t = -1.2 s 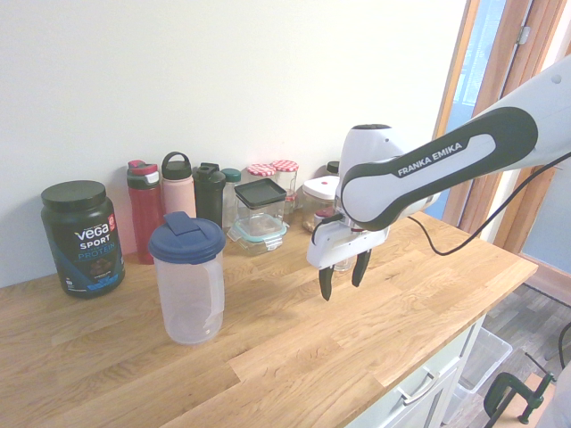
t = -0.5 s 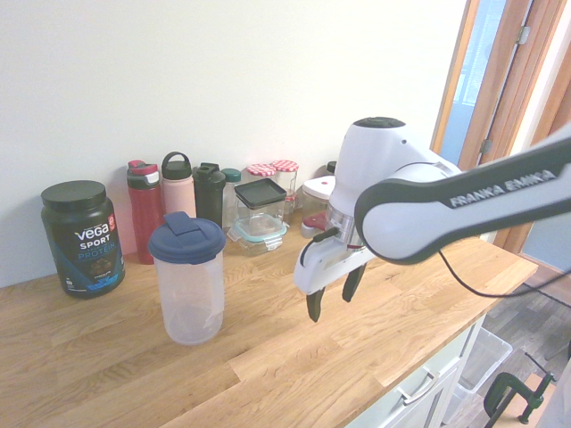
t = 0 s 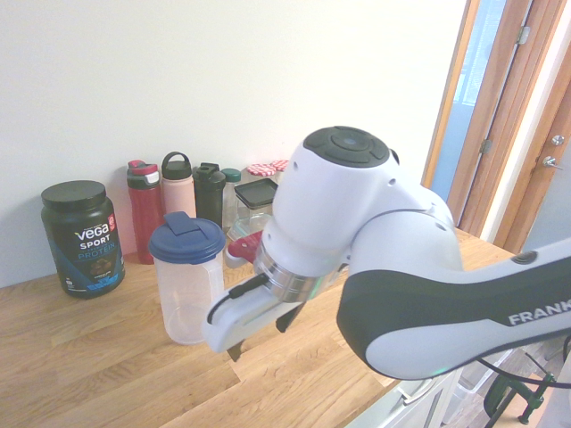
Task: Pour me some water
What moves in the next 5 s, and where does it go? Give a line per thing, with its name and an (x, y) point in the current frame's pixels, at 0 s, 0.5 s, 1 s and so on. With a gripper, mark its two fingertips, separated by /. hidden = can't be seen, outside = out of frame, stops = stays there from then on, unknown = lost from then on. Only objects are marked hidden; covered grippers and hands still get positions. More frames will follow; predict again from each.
clear pitcher with blue lid: (190, 279) (190, 279) (190, 279) (190, 280) (210, 276) (246, 268) (365, 255) (424, 237) (414, 211) (412, 204) (406, 213)
robot gripper: (236, 361)/(281, 332) (218, 328)/(256, 307) (200, 295)/(230, 283) (205, 295)/(224, 285) (229, 288)/(244, 279) (271, 277)/(284, 268) (397, 250)/(403, 244) (457, 229)/(454, 224) (442, 199)/(439, 195) (431, 186)/(429, 181) (419, 194)/(417, 188)

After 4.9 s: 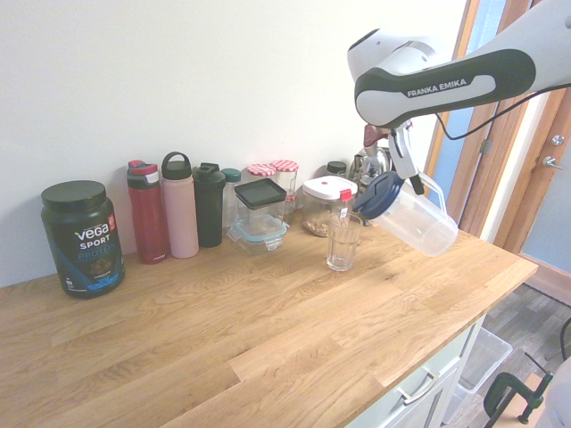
clear pitcher with blue lid: (407, 214) (405, 209) (407, 200) (410, 220) (404, 226) (396, 231) (312, 255) (234, 265) (214, 270) (206, 279) (200, 282)
robot gripper: (420, 194)/(418, 189) (419, 190)/(418, 186) (431, 184)/(431, 179) (437, 212)/(440, 208) (429, 224)/(436, 219) (422, 232)/(430, 227) (341, 264)/(352, 256) (253, 274)/(267, 265) (226, 281)/(243, 270) (216, 290)/(234, 280) (210, 293)/(228, 283)

